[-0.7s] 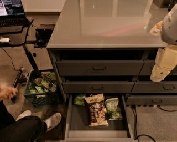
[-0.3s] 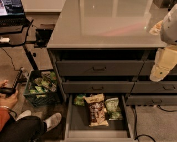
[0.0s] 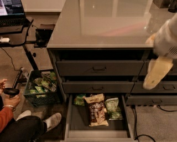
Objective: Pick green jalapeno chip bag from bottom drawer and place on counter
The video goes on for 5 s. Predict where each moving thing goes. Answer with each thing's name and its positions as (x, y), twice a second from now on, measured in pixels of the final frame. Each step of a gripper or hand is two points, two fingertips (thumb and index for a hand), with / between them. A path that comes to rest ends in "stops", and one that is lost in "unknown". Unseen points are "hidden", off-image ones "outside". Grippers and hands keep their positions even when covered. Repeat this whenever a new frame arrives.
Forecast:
robot gripper: (147, 88)/(146, 42) (134, 100)/(135, 63) (130, 105)/(131, 73) (129, 107)/(130, 77) (127, 109)/(129, 81) (124, 111)/(126, 86) (122, 112)/(124, 88) (121, 113)/(123, 89) (120, 113)/(121, 91) (119, 114)/(119, 93) (119, 115)/(119, 94)
human hand on the left: (5, 83)/(7, 80) (5, 83)/(7, 80) (6, 82)/(8, 80) outside outside (6, 82)/(10, 81) stops
human hand on the right: (7, 95)/(20, 92) (14, 96)/(26, 93) (8, 89)/(16, 86) (1, 85)/(8, 80) (3, 89)/(15, 83) outside outside (1, 90)/(7, 86) (1, 92)/(10, 88) outside outside

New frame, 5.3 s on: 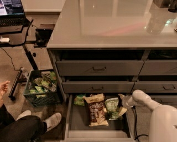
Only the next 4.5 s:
robot gripper: (119, 115)/(119, 95) (117, 119)/(117, 98) (115, 121)/(116, 101) (114, 122)/(114, 102) (113, 120)/(113, 105) (112, 117)/(113, 109) (113, 116)/(113, 111) (113, 116)/(114, 111) (116, 115)/(116, 111) (118, 116)/(118, 111)
human hand on the right: outside outside (0, 92)/(3, 89) (0, 93)/(5, 89) (0, 92)/(6, 88) (1, 92)/(11, 89) (1, 92)/(9, 88) outside outside outside

